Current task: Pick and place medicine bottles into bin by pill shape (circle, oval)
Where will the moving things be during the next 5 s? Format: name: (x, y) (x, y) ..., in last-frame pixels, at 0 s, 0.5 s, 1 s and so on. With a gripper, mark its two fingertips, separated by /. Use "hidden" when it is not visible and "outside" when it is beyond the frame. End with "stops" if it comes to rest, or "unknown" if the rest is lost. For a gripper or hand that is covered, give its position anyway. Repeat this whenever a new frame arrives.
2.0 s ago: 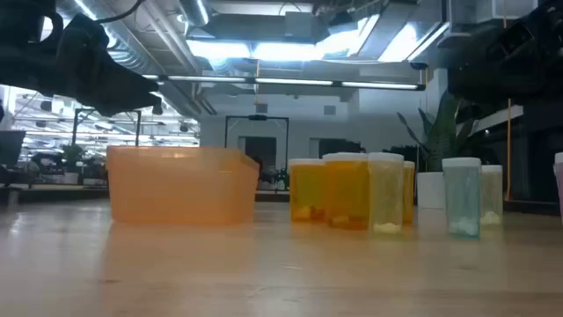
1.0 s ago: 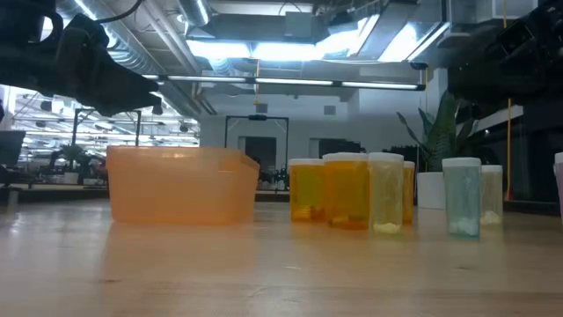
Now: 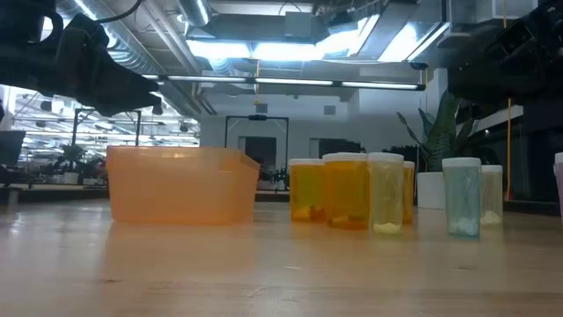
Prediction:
left gripper: (161, 100)/(158, 86) (161, 100)/(158, 86) (161, 100)/(158, 86) (162, 98)/(158, 88) (162, 97)/(161, 85) (163, 94)/(166, 79) (163, 83)/(165, 65) (163, 70)/(162, 50) (164, 56)/(159, 35) stops
right gripper: (449, 90)/(449, 77) (443, 90)/(446, 85) (442, 81)/(443, 78) (440, 82)/(442, 79) (437, 85)/(440, 80) (435, 90)/(440, 79) (453, 91)/(446, 76) (476, 91)/(453, 73) (500, 91)/(461, 70) (528, 120)/(488, 105) (549, 145)/(512, 134)

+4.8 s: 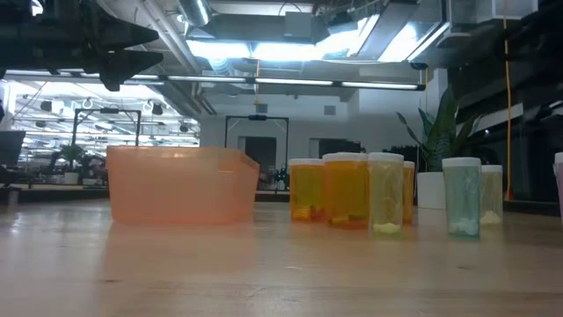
small teal pill bottle: hidden hidden (560, 197) (496, 111) (379, 92) hidden hidden hidden hidden hidden hidden
right gripper: (545, 137)/(505, 125) (554, 156)/(523, 148) (561, 174)/(541, 172) (506, 91)/(483, 88) (386, 77)/(377, 73) (340, 120)/(335, 116) (317, 173)/(311, 169) (317, 172)/(311, 168) (329, 155)/(322, 150) (397, 95)/(389, 86) (489, 123)/(465, 117)

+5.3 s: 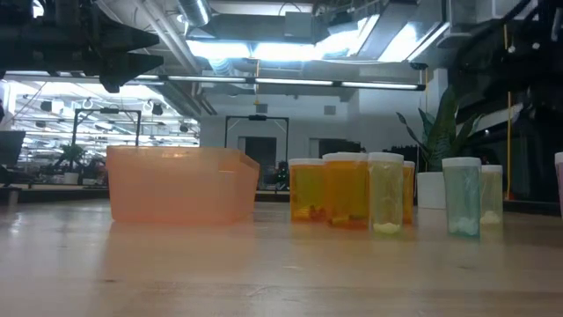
pale yellow pill bottle: (490, 195) (490, 195) (489, 194) (488, 193) (431, 144) (353, 136) hidden hidden hidden hidden hidden
left gripper: (164, 60)/(159, 38) (164, 60)/(159, 38) (164, 60)/(159, 38) (164, 60)/(159, 38) (164, 60)/(159, 38) (164, 60)/(159, 38) (164, 60)/(159, 38) (164, 60)/(159, 38) (164, 60)/(159, 38) (165, 67)/(160, 45) (166, 77)/(160, 58)
right gripper: (524, 158)/(485, 154) (508, 180)/(479, 176) (496, 178)/(476, 174) (484, 176)/(472, 173) (425, 132)/(420, 128) (345, 123)/(354, 121) (338, 160)/(346, 158) (335, 170)/(346, 168) (334, 144)/(333, 141) (414, 105)/(397, 102) (521, 76)/(494, 74)

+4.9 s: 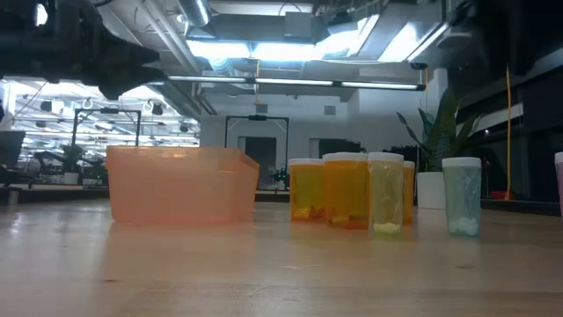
pink pill bottle: (561, 188) (561, 188) (561, 188) (561, 188) (560, 189) (560, 192) (476, 171) (393, 150) (328, 138) hidden hidden
left gripper: (166, 76)/(160, 55) (164, 85)/(159, 69) stops
right gripper: (521, 76)/(494, 74) outside outside outside (561, 173)/(560, 159) (561, 174)/(559, 167) (477, 157)/(477, 152) (390, 140)/(395, 136) (322, 131)/(330, 127) (326, 159)/(334, 156) (326, 171)/(334, 168)

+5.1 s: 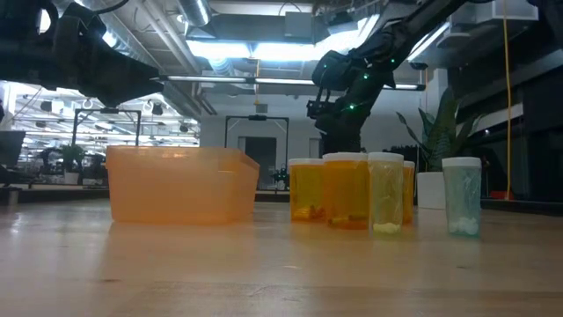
right gripper: (326, 173)/(334, 170) (326, 174)/(336, 171) (326, 170)/(336, 168) (351, 125)/(352, 118) (431, 113)/(418, 104) (537, 141)/(511, 132) (550, 192)/(508, 178) (528, 199)/(479, 183) (493, 194)/(449, 179) (474, 185)/(450, 176) (468, 179)/(444, 171)

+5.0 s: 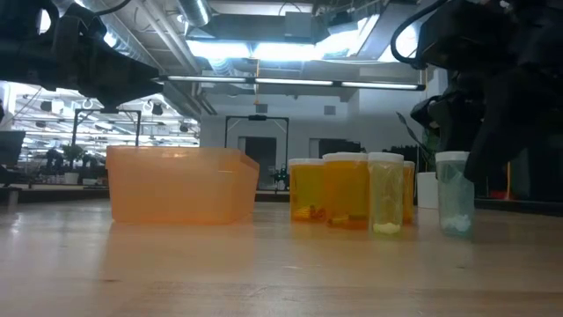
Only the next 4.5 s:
teal pill bottle: (456, 194) (436, 172) (416, 150) (368, 105) (338, 106) (330, 150) (336, 166) hidden hidden hidden
yellow pill bottle: (386, 194) (384, 194) (381, 194) (371, 194) (336, 215) (329, 223) stops
right gripper: (468, 179)/(444, 171) (445, 157)/(427, 148) (423, 135)/(410, 126) (372, 90)/(368, 83) (337, 99)/(341, 93) (329, 142)/(334, 137) (338, 160)/(343, 155) (349, 165)/(354, 160) (350, 166)/(357, 161) (352, 167)/(359, 162)

